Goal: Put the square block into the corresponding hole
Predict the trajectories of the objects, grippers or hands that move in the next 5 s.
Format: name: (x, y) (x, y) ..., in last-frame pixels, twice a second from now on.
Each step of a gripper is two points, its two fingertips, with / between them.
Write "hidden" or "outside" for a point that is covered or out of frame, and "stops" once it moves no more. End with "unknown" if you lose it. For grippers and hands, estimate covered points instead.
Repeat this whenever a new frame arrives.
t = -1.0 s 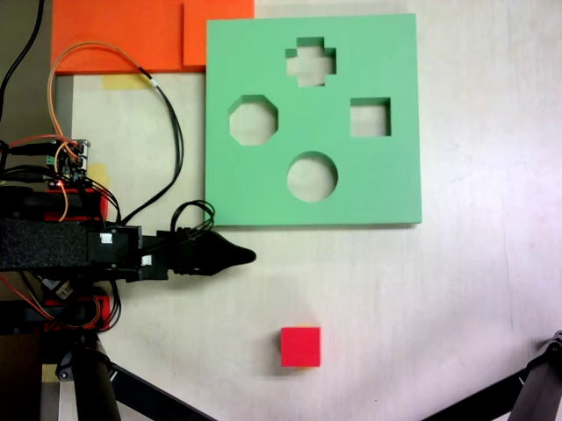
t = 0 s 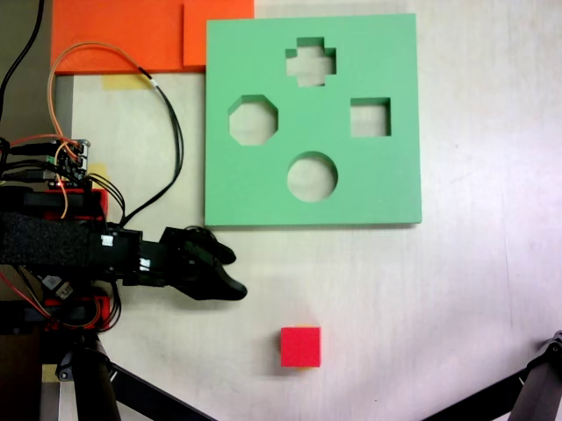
red square block: (300, 346) (300, 346) (300, 346) (300, 346) hidden (301, 332) (296, 327) (292, 311) (312, 222) (346, 162) (353, 136)
gripper: (255, 286)/(239, 261) (231, 320)/(225, 276) (295, 356)/(281, 294) (313, 389)/(293, 313) (312, 390)/(291, 319) (298, 362)/(285, 319) (289, 352)/(278, 316) (289, 339)/(278, 302) (300, 245)/(286, 208) (366, 175)/(350, 140) (363, 158)/(348, 124)

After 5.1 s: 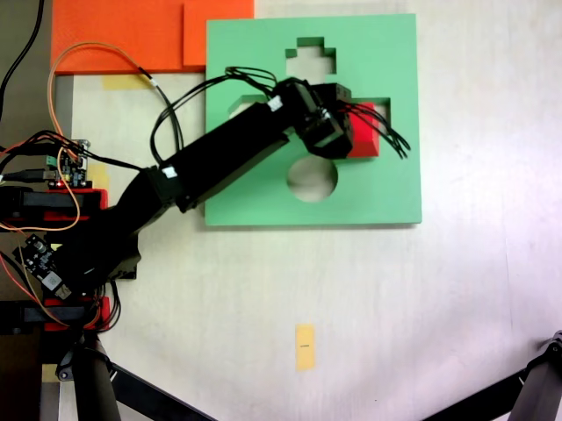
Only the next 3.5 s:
red square block: (355, 131) (367, 116) (367, 112) stops
gripper: (365, 155)/(350, 121) (378, 141)/(362, 108) (375, 132)/(359, 100) (388, 158)/(361, 102) (378, 147)/(309, 98) (320, 254)/(281, 234) (263, 259)/(238, 253) (261, 257)/(238, 253)

